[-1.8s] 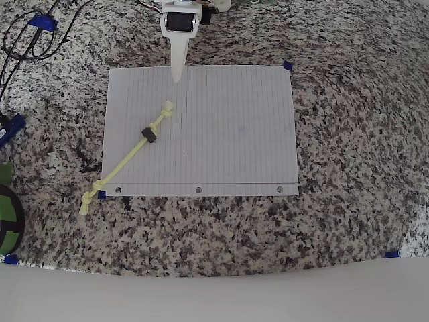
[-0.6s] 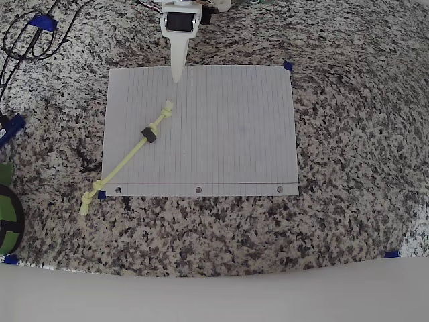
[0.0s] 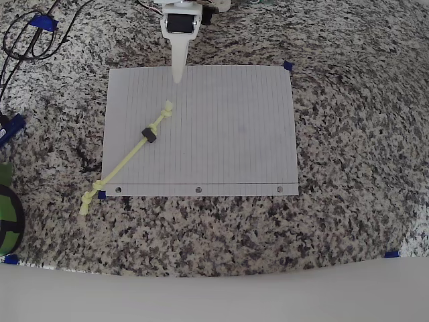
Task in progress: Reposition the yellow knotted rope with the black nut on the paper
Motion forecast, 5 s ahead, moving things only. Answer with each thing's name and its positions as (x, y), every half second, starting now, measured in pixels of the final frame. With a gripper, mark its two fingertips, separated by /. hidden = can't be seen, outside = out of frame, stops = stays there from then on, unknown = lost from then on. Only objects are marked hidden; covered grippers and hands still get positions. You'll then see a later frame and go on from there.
yellow knotted rope: (126, 158) (126, 158) (126, 158) (126, 158) (126, 158) (126, 158) (126, 158) (131, 164) (184, 155) (253, 139) (292, 115)
black nut: (149, 135) (149, 135) (149, 135) (149, 135) (149, 135) (149, 135) (149, 135) (153, 139) (193, 148) (245, 158) (286, 135)
white robot gripper: (177, 81)/(177, 83) (178, 88)/(179, 91) (180, 95)/(181, 98) (176, 97)/(185, 109) (167, 103)/(185, 119) (158, 110)/(178, 123) (157, 113)/(171, 121) (158, 114)/(166, 119) (200, 101)/(209, 105) (257, 85)/(269, 87) (283, 67)/(294, 66)

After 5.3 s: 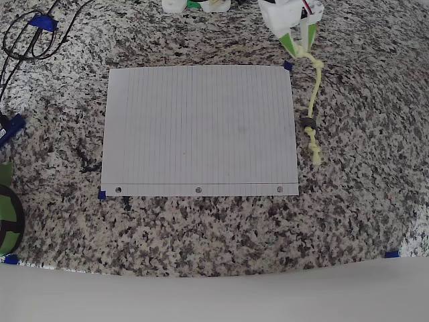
yellow knotted rope: (312, 103) (271, 102) (210, 108) (147, 114) (136, 110) (167, 111) (179, 115) (192, 118) (198, 120) stops
black nut: (308, 123) (290, 120) (233, 118) (163, 126) (132, 124) (138, 123) (152, 126) (166, 129) (172, 130) stops
white robot gripper: (297, 58)/(308, 54) (225, 67)/(234, 67) (158, 75)/(165, 78) (114, 69)/(118, 73) (134, 62)/(140, 66) (192, 80)/(203, 84) (197, 90)/(212, 95) (202, 99)/(220, 107) (190, 109)/(208, 119) (166, 120)/(177, 132) (144, 129)/(150, 143)

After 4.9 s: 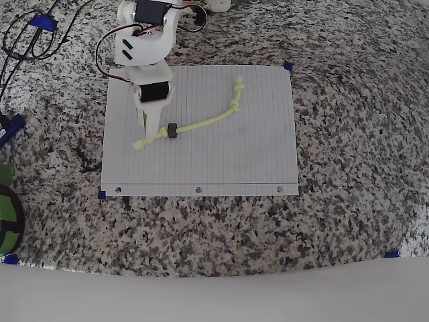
yellow knotted rope: (198, 120) (198, 120) (198, 120) (197, 120) (183, 121) (138, 121) (130, 110) (124, 98) (125, 80) (138, 89) (152, 99)
black nut: (172, 130) (172, 130) (172, 130) (172, 130) (160, 129) (122, 123) (132, 127) (140, 126) (145, 106) (147, 108) (149, 111)
white robot gripper: (144, 129)/(150, 143) (146, 131)/(152, 145) (149, 133)/(155, 146) (148, 134)/(153, 146) (136, 130)/(138, 135) (89, 109)/(88, 114) (94, 96)/(93, 102) (98, 82)/(96, 88) (95, 62)/(92, 66) (123, 76)/(124, 81) (152, 90)/(155, 95)

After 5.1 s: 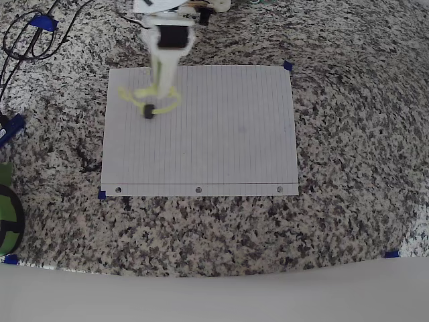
yellow knotted rope: (154, 101) (179, 107) (204, 113) (213, 116) stops
black nut: (149, 111) (165, 109) (180, 107) stops
white robot gripper: (158, 93)/(162, 98) (188, 92)/(201, 96) (219, 91)/(240, 95) (215, 88)/(238, 92) (199, 83)/(214, 86) (191, 74)/(194, 77) (190, 73)/(190, 75) (186, 76)/(186, 78) stops

